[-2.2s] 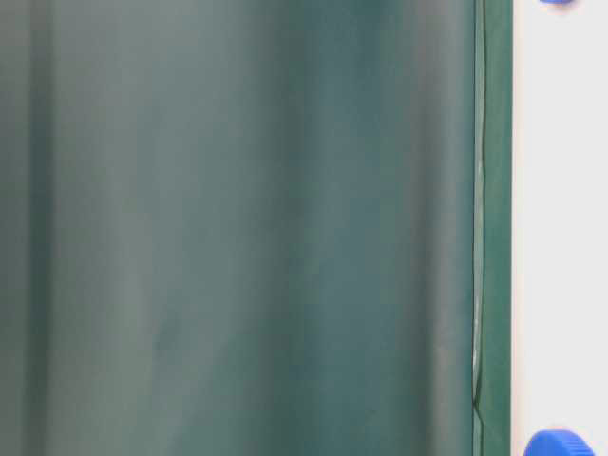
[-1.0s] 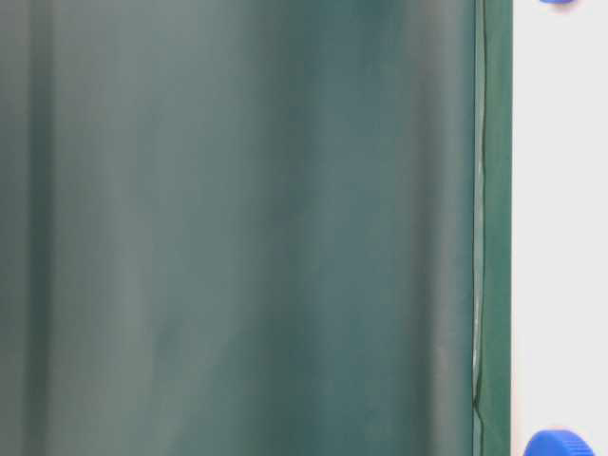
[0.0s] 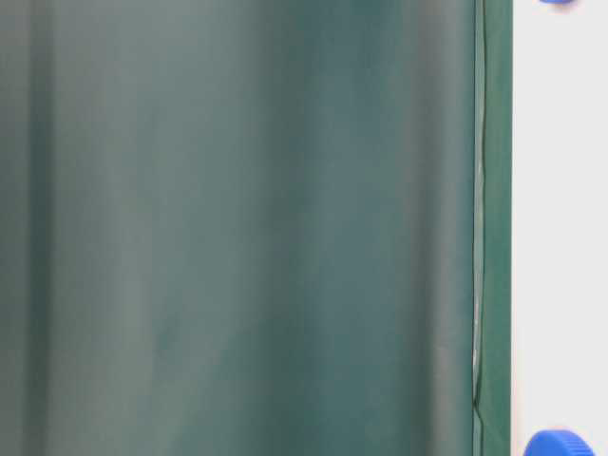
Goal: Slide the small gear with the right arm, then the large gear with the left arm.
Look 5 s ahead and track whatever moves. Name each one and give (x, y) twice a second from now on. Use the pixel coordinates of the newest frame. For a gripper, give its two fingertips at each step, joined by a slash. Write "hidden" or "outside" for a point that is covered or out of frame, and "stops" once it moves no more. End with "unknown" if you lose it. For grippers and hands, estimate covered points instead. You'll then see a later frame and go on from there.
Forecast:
small blue gear: (557, 1) (557, 1) (557, 3) (560, 62) (565, 157) (569, 284) (572, 360) (572, 371) (572, 314) (569, 155) hidden
right gripper: outside outside outside outside (537, 199)/(541, 191) (538, 291)/(542, 281) (540, 368)/(544, 358) (540, 380)/(544, 370) (542, 321)/(547, 312) (541, 160)/(545, 151) outside

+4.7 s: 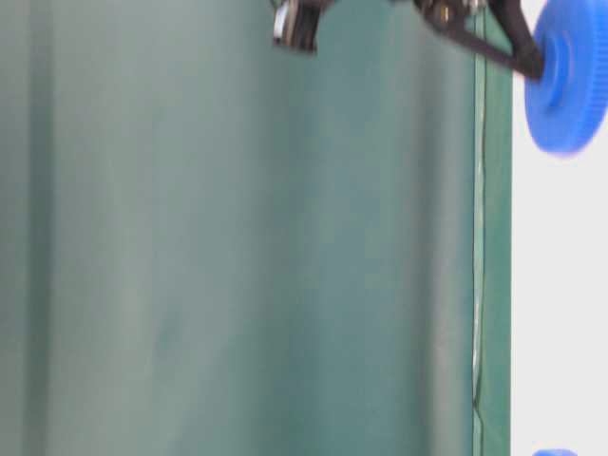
large blue gear: (555, 453) (555, 453) (555, 453) (555, 453) (555, 453) (555, 453) (555, 453) (555, 453) (555, 453) (555, 449) (557, 418)

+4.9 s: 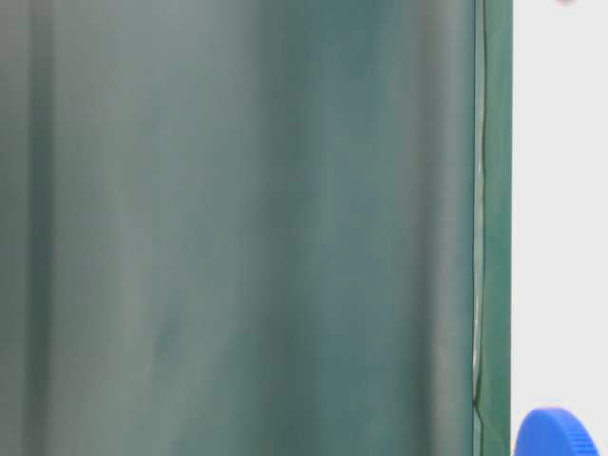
large blue gear: (556, 436) (560, 353) (563, 182) (565, 92) (565, 80) (565, 81) (567, 181) (565, 340) (557, 429) (556, 444) (554, 449)
left gripper: outside (530, 331)/(531, 339) (532, 178)/(533, 187) (536, 80)/(537, 89) (537, 65)/(538, 74) (537, 66)/(538, 75) (537, 170)/(538, 178) (536, 315)/(537, 324) outside outside outside

